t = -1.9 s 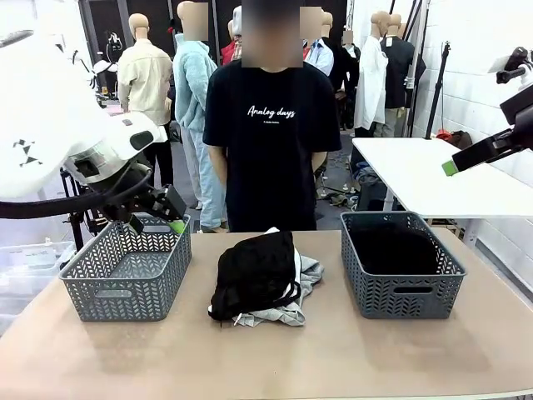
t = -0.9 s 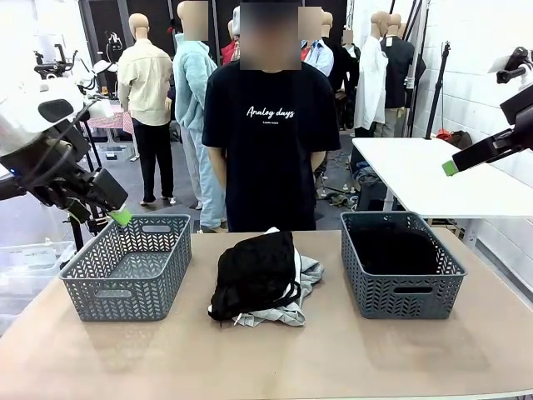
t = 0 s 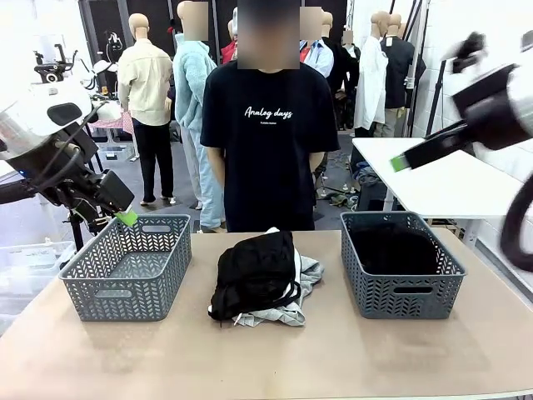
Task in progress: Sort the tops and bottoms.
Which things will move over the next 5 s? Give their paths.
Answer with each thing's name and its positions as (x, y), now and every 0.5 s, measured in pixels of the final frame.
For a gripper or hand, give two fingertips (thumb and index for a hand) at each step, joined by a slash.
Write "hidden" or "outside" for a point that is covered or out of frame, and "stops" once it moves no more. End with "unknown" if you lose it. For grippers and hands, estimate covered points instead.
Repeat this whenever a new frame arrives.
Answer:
robot's right gripper: (417, 152)/(384, 168) (317, 206)/(289, 222) (299, 225)/(273, 243) (298, 223)/(271, 240) (308, 201)/(280, 213) (258, 211)/(228, 225) (282, 227)/(252, 240) (282, 228)/(251, 240) (284, 246)/(251, 252) (287, 252)/(255, 254) (284, 262)/(255, 262)

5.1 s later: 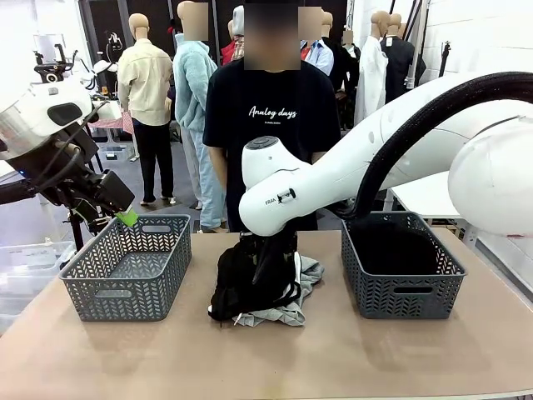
black shorts: (254, 276) (253, 275) (252, 275) (252, 265) (252, 242) (252, 219) (252, 205) stops
hand on the right: outside outside outside outside outside outside outside outside (354, 222)/(361, 229) (372, 211)/(381, 215) (393, 151)/(404, 157)
robot's right gripper: (282, 263)/(256, 263) (275, 265)/(264, 265) (270, 258)/(264, 258) (266, 254)/(260, 254) (250, 189)/(244, 189) (257, 160)/(250, 159) (255, 166)/(249, 166) stops

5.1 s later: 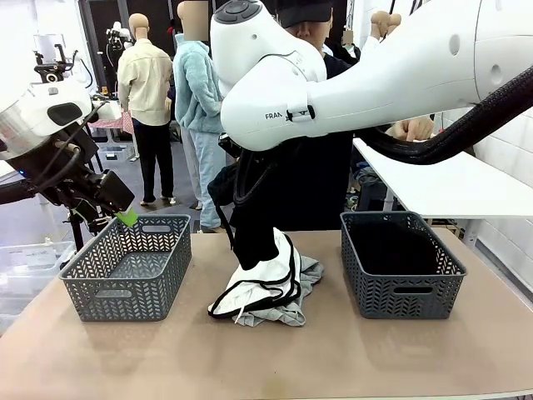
black shorts: (252, 207) (252, 207) (252, 207) (263, 158) (327, 171) (355, 173) (374, 172) (391, 186) (414, 220) (419, 227) (407, 236)
hand on the left: outside outside outside outside (251, 236)/(246, 242) (251, 235)/(246, 242) (251, 235)/(246, 241) (251, 230)/(246, 236) (253, 220)/(250, 224) outside outside
hand on the right: (397, 137)/(409, 143) (398, 151)/(405, 173) (396, 151)/(403, 173) (387, 152)/(392, 170) (389, 151)/(394, 169) (375, 170)/(380, 183) (357, 194)/(362, 201) (345, 213)/(349, 219) outside outside outside
robot's right gripper: (255, 166)/(249, 166) (255, 166)/(249, 166) (254, 166)/(248, 165) (279, 114)/(272, 113) (341, 126)/(334, 126) (328, 119)/(321, 119) (358, 118)/(351, 118) (401, 141)/(394, 140) (433, 191)/(426, 191) (434, 196)/(426, 196) (402, 192)/(395, 192)

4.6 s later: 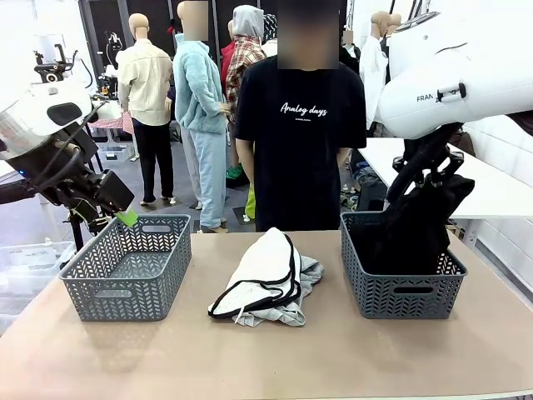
black shorts: (419, 227) (405, 238) (393, 247) stops
robot's right gripper: (433, 194)/(425, 194) (395, 199)/(389, 199) (396, 228)/(390, 228) (398, 246)/(392, 246) (402, 231)/(381, 233) (410, 226)/(373, 228) (412, 226)/(375, 230) (411, 225)/(374, 229) (411, 225)/(374, 229) (412, 222)/(375, 227) (391, 195)/(361, 206)

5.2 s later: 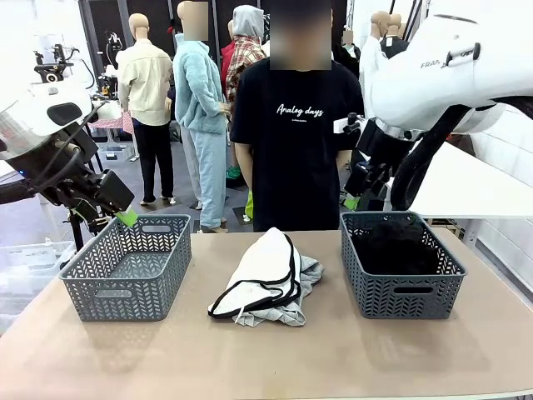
robot's left gripper: (131, 221)/(95, 217) (131, 221)/(95, 217) (131, 221)/(95, 217) (133, 219)/(98, 214) (194, 194)/(163, 187) (211, 196)/(182, 187) (252, 196)/(225, 188) (276, 229)/(253, 225) (288, 254)/(263, 248) (294, 259)/(267, 255) (292, 259)/(265, 257)
robot's right gripper: (374, 195)/(349, 207) (347, 199)/(332, 214) (363, 181)/(348, 196) (378, 178)/(361, 192) stops

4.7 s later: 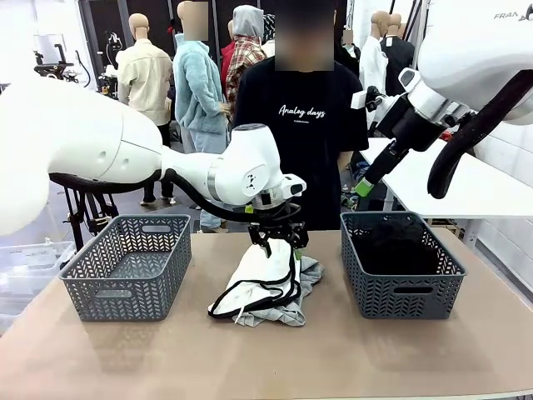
white shorts with black trim: (260, 277) (260, 277) (260, 277) (260, 277) (260, 278) (260, 280) (259, 281) (259, 279) (255, 259) (249, 233) (246, 228)
gray garment: (278, 292) (278, 292) (278, 292) (278, 292) (278, 292) (278, 292) (278, 292) (278, 291) (271, 283) (263, 273) (263, 271)
robot's left gripper: (298, 259)/(271, 256) (290, 258)/(263, 256) (293, 258)/(265, 254) (292, 258)/(265, 254) (290, 265)/(263, 261) (289, 269)/(265, 265) (281, 270)/(271, 268) (277, 269)/(275, 268) (270, 235)/(269, 235) (270, 201)/(268, 201) (266, 199)/(265, 199)

